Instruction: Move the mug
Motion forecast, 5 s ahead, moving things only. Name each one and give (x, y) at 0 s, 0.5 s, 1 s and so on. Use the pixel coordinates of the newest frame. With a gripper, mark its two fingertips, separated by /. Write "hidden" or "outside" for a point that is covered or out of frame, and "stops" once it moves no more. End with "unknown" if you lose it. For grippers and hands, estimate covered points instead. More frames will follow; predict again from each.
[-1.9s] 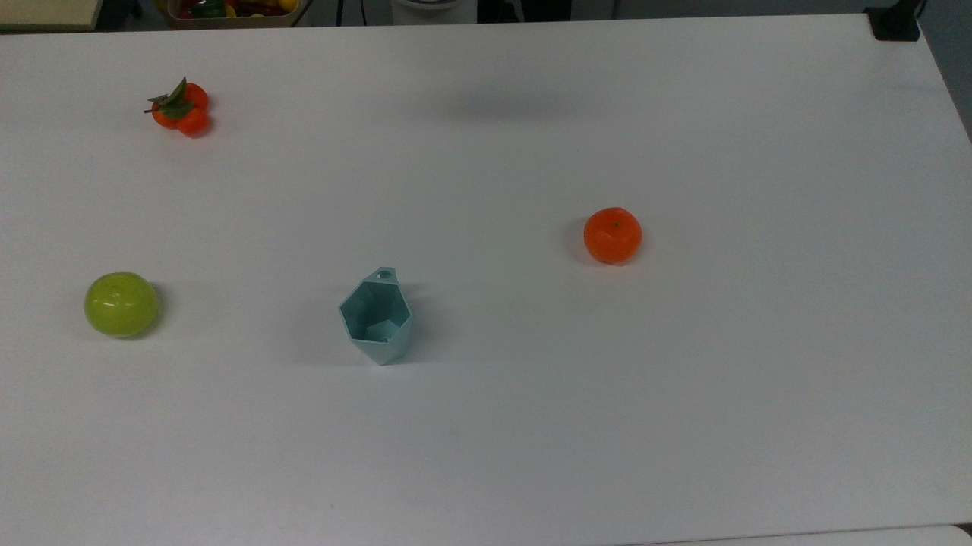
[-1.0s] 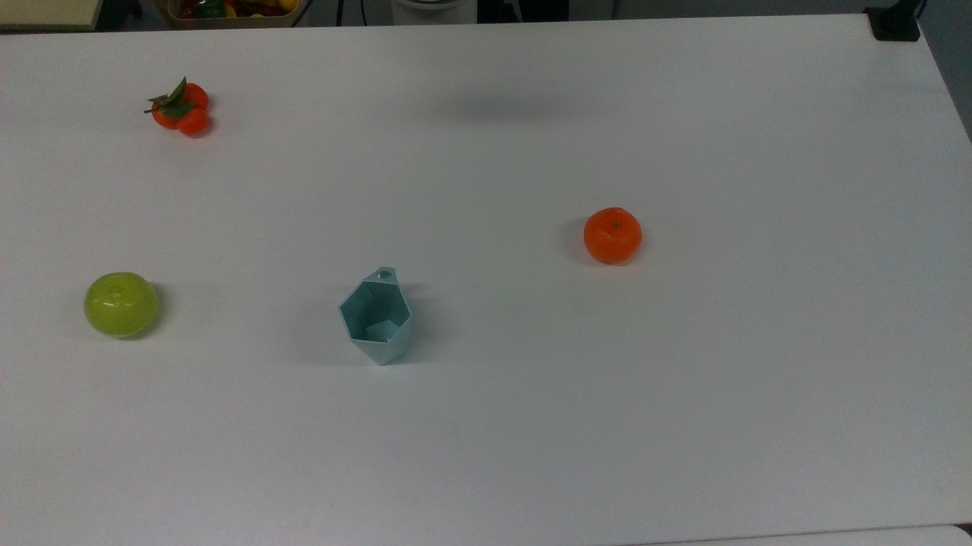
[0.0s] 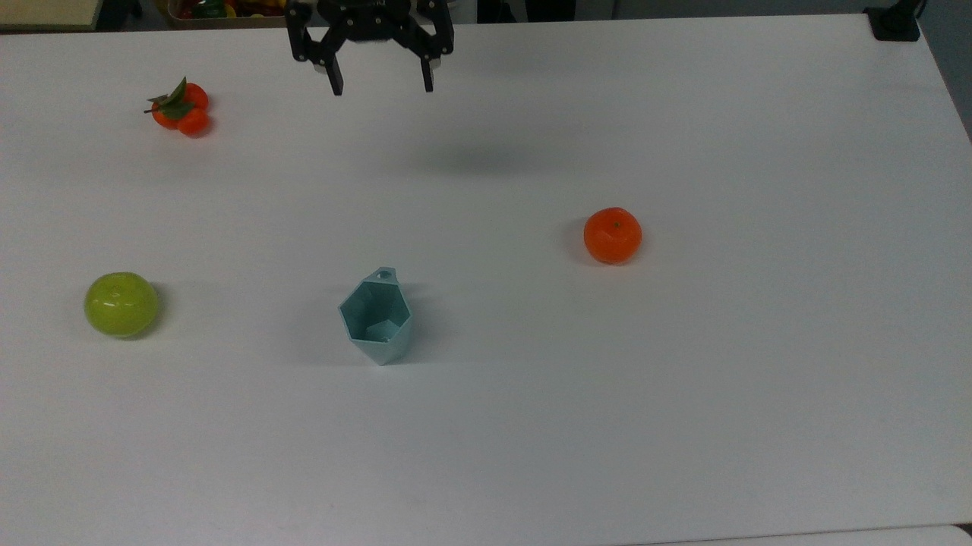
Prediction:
gripper: (342, 93)/(424, 90) (335, 156)/(413, 155) (332, 193)/(405, 200) (340, 236)/(411, 246) (347, 263)/(415, 273) (354, 277)/(412, 284) (363, 293)/(405, 298) (366, 296)/(404, 301) (377, 300)/(393, 302) stops

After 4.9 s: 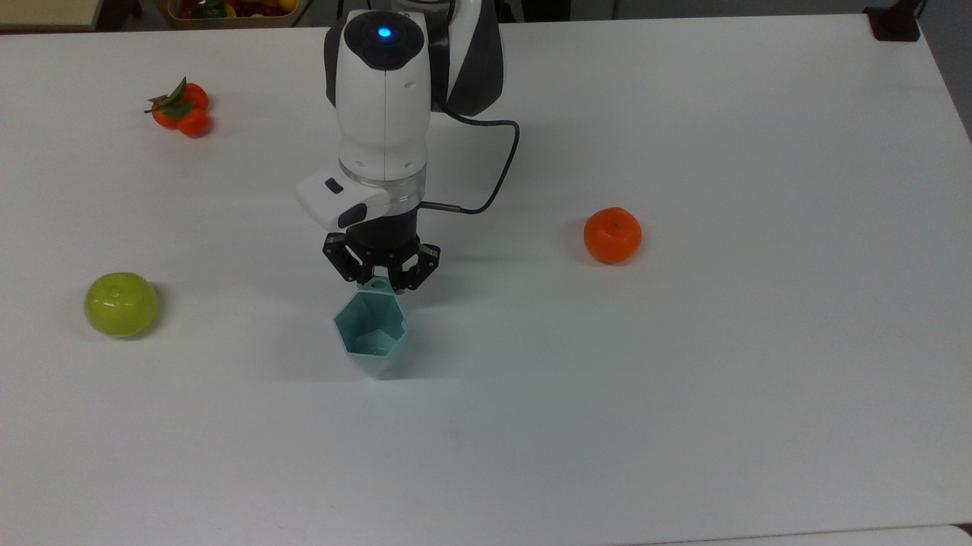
teal hexagonal mug: (372, 329) (357, 292) (365, 195) (376, 108) (380, 93) (380, 113) (375, 128) stops
gripper: (373, 301)/(390, 303) (361, 267)/(379, 270) (359, 156)/(378, 159) (373, 80)/(392, 81) (372, 65)/(388, 63) (371, 93)/(386, 90) (366, 109)/(381, 108) (360, 109)/(387, 106) (347, 87)/(399, 81) (326, 15)/(399, 15) outside

